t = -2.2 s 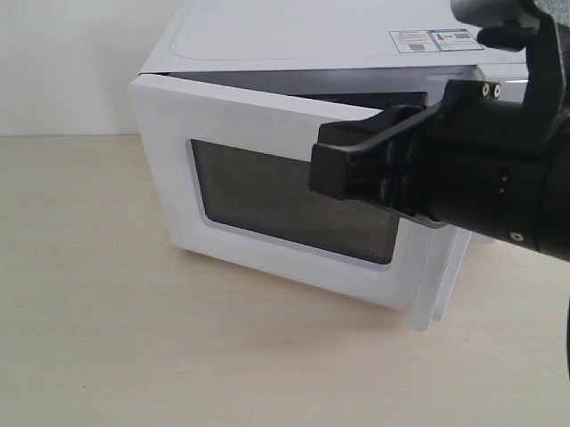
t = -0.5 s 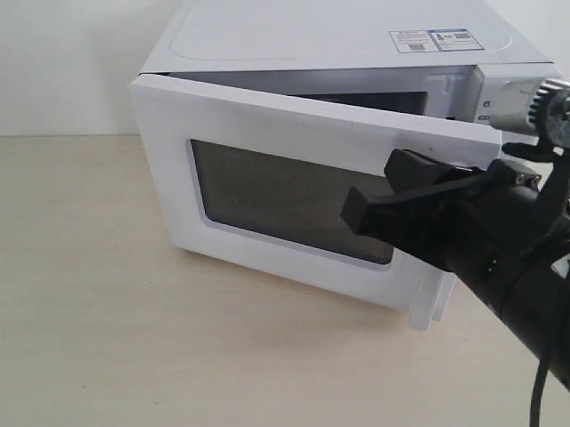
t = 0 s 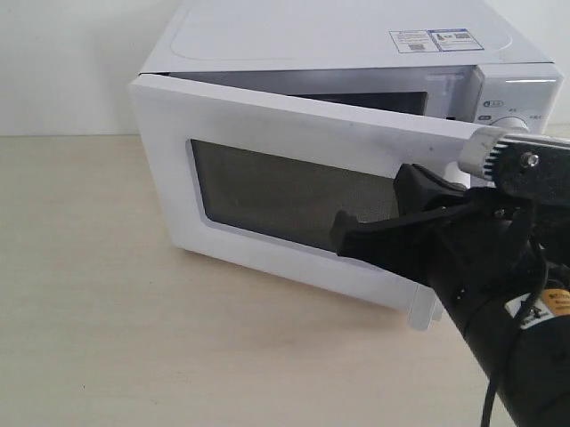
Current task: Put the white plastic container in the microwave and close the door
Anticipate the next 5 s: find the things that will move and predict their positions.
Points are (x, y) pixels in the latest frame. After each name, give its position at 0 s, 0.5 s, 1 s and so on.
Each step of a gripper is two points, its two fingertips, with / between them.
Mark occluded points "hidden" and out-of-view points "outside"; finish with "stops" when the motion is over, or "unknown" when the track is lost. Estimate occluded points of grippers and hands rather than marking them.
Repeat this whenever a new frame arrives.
white microwave door: (309, 196) (310, 193) (311, 183) (311, 176) (310, 170) (309, 164) stops
robot's right gripper: (404, 170)/(405, 170) (390, 173)/(391, 173) (414, 142)/(414, 142) (413, 109)/(414, 109) (425, 109)/(426, 110) (419, 97)/(419, 97) (419, 94)/(420, 95) (415, 81)/(415, 81) (422, 80)/(422, 80) (431, 97)/(431, 97) (399, 137)/(399, 137)

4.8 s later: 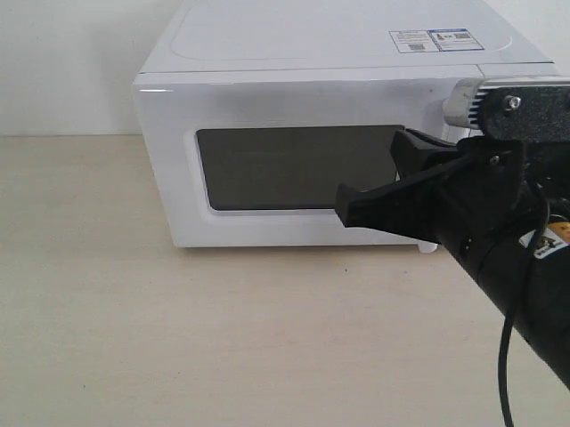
robot's right gripper: (400, 136)/(400, 136) (368, 182)/(368, 182) (561, 110)/(561, 110) outside outside outside outside stops

